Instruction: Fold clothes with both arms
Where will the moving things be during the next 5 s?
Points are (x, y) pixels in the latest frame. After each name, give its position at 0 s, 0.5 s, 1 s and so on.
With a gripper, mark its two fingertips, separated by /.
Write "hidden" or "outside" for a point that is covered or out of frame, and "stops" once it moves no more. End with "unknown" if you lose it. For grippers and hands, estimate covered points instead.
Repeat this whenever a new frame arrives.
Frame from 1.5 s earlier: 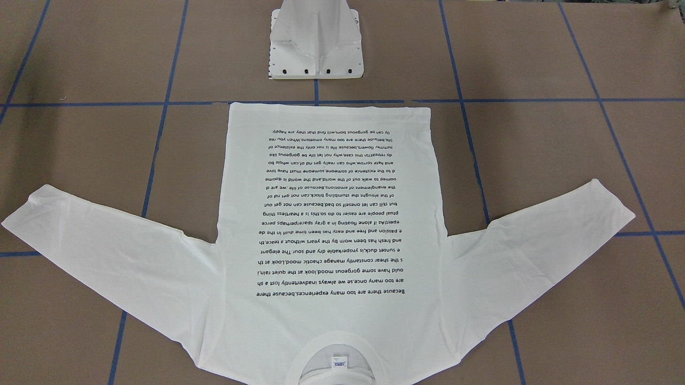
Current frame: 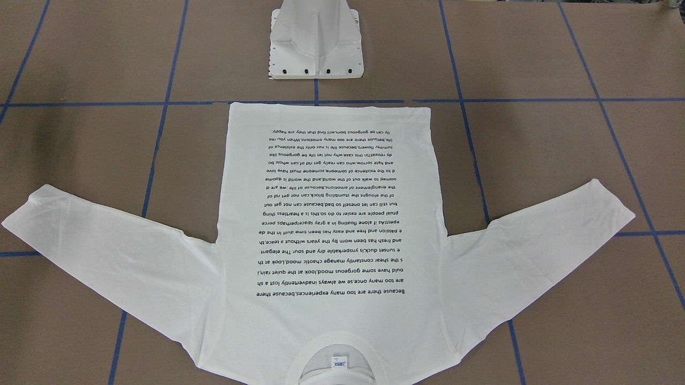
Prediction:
white long-sleeved shirt with black text: (330, 253) (330, 253) (330, 253) (330, 253) (330, 253) (332, 254) (336, 254) (342, 254) (351, 253) (359, 253) (361, 252)
robot's right gripper: outside (39, 210)/(1, 204) (49, 203)/(18, 196) (52, 201)/(29, 195) (42, 197)/(33, 195) (42, 197)/(42, 197) (95, 231)/(95, 231) (206, 258)/(206, 258) (330, 241)/(330, 241) (399, 215)/(398, 215) (412, 195)/(412, 195)

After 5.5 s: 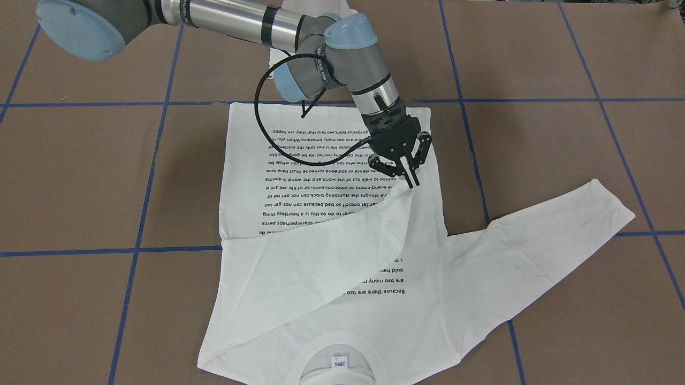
robot's left gripper: outside outside outside outside/(664, 185) (655, 197)/(620, 188) (621, 191)/(592, 182) (611, 189)/(583, 180) (609, 189)/(583, 181) (608, 190)/(584, 183) (606, 190)/(584, 183) (602, 190)/(584, 184)
robot's right gripper: (419, 183)/(407, 188) (406, 188)/(365, 196) (287, 229)/(241, 235) (111, 244)/(59, 256) (36, 231)/outside (31, 227)/outside stops

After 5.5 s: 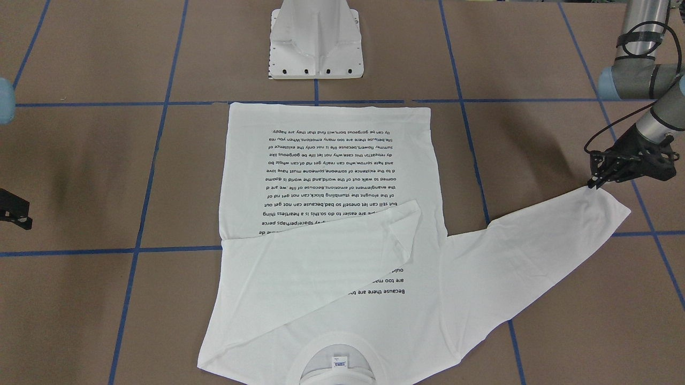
white long-sleeved shirt with black text: (361, 252) (358, 253) (356, 253) (350, 253) (343, 252) (335, 251) stops
robot's left gripper: (597, 189)/(587, 186) (588, 188)/(587, 188) (564, 190)/(563, 189) (509, 201)/(507, 201) (404, 191)/(403, 191) (342, 196)/(341, 196) (310, 190)/(308, 190) (282, 176)/(280, 175) (281, 176)/(268, 173) (304, 177)/(268, 167) (365, 178)/(327, 166)
robot's right gripper: (27, 226)/outside (28, 226)/outside (29, 225)/outside (29, 225)/outside (29, 225)/outside (29, 226)/outside (29, 226)/outside (29, 225)/outside (29, 226)/outside (38, 228)/outside (121, 231)/(73, 235)

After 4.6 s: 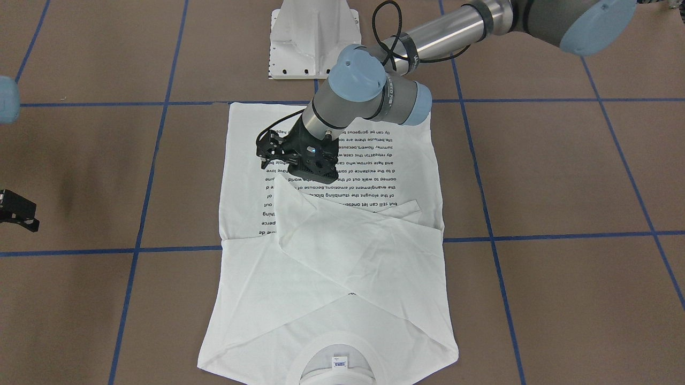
robot's left gripper: (310, 178)/(273, 167) (376, 179)/(338, 166) (445, 187)/(406, 170) (493, 193)/(453, 171) (498, 192)/(458, 171) stops
robot's right gripper: (44, 229)/outside (138, 230)/(90, 234) (234, 215)/(191, 214) (289, 216)/(247, 213) (312, 218)/(273, 214) (317, 217)/(279, 212) (312, 218)/(276, 212) (298, 215)/(261, 209) (247, 209)/(209, 205) (224, 204)/(182, 203) (294, 218)/(255, 215)

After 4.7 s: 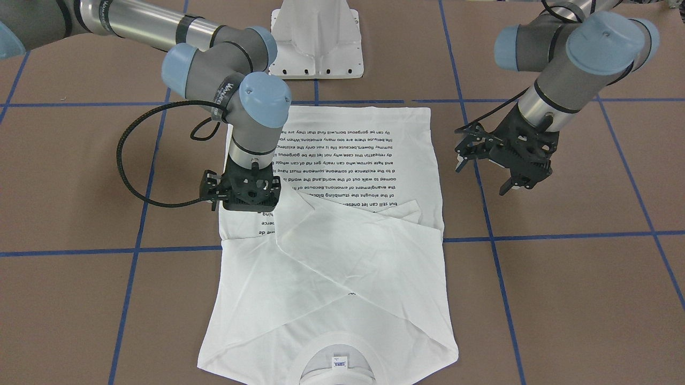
robot's left gripper: (499, 192)/(459, 171) (500, 192)/(460, 171) (500, 192)/(460, 171) (501, 192)/(460, 171) (501, 192)/(461, 171) (500, 192)/(460, 171) (500, 192)/(460, 171) (500, 192)/(460, 171) (499, 192)/(459, 171) (493, 176)/(454, 157) (470, 131)/(434, 118)
robot's right gripper: (251, 209)/(209, 208) (310, 214)/(274, 212) (314, 210)/(289, 209) (315, 210)/(291, 209) (307, 211)/(299, 210) (299, 211)/(298, 211) (258, 209)/(257, 209) (241, 207)/(240, 207) (246, 209)/(227, 207) (240, 168)/(199, 167) (245, 132)/(207, 129)

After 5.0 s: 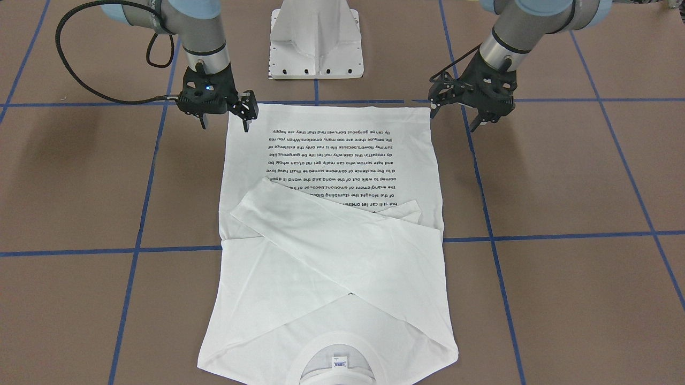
robot's left gripper: (471, 132)/(434, 119) (445, 113)/(411, 108) (438, 114)/(406, 113) (435, 117)/(404, 116) (430, 117)/(405, 116) (427, 118)/(408, 117) (426, 117)/(410, 116) (416, 116)/(416, 115) (412, 112)/(411, 112) (410, 109)/(409, 109) (406, 101)/(405, 101)
robot's right gripper: (245, 132)/(207, 129) (246, 125)/(209, 123) (246, 125)/(210, 123) (247, 125)/(210, 123) (247, 125)/(210, 122) (247, 124)/(211, 122) (248, 123)/(211, 121) (248, 123)/(211, 121) (248, 119)/(213, 116) (253, 112)/(221, 109) (245, 112)/(220, 110)

